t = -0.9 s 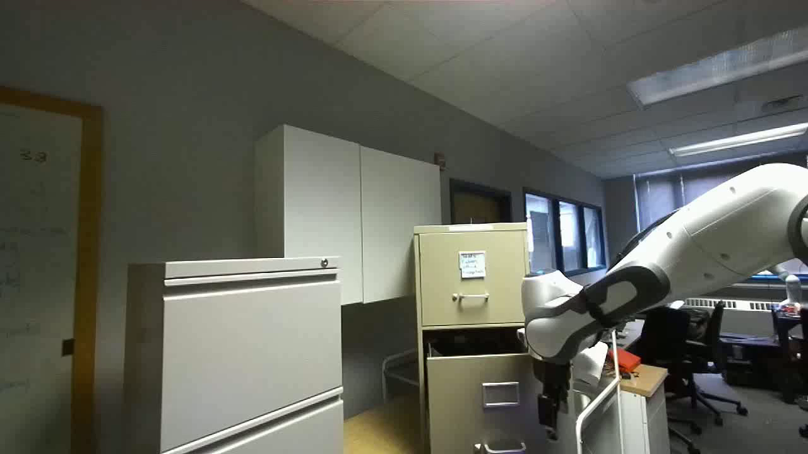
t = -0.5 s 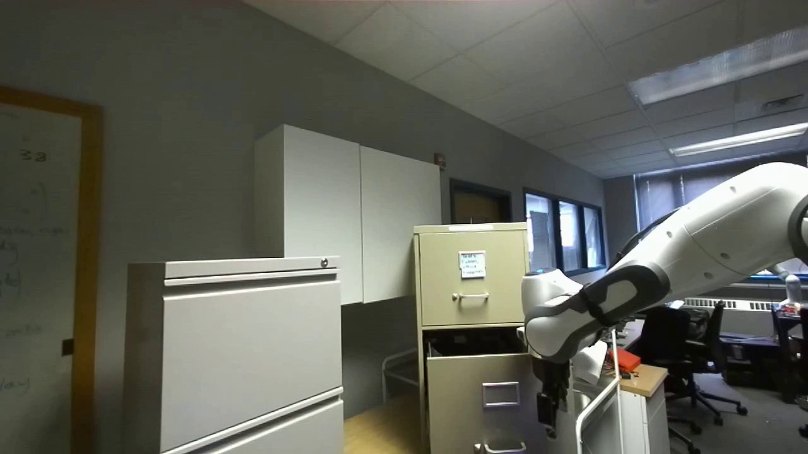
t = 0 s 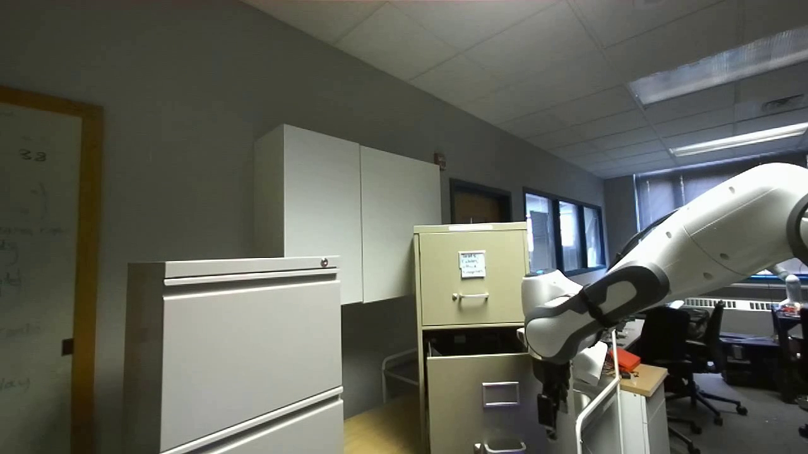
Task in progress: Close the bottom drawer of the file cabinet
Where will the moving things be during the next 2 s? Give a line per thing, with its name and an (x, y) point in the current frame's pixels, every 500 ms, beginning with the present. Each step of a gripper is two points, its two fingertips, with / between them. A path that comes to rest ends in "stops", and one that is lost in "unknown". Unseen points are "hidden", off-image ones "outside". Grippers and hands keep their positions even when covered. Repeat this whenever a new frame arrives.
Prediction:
beige file cabinet drawer: (496, 407) (496, 407) (493, 403) (487, 392) (481, 377)
gripper: (566, 411)/(557, 436) (553, 405)/(547, 422) (534, 394)/(533, 395) (517, 374)/(517, 374) (506, 361)/(506, 361)

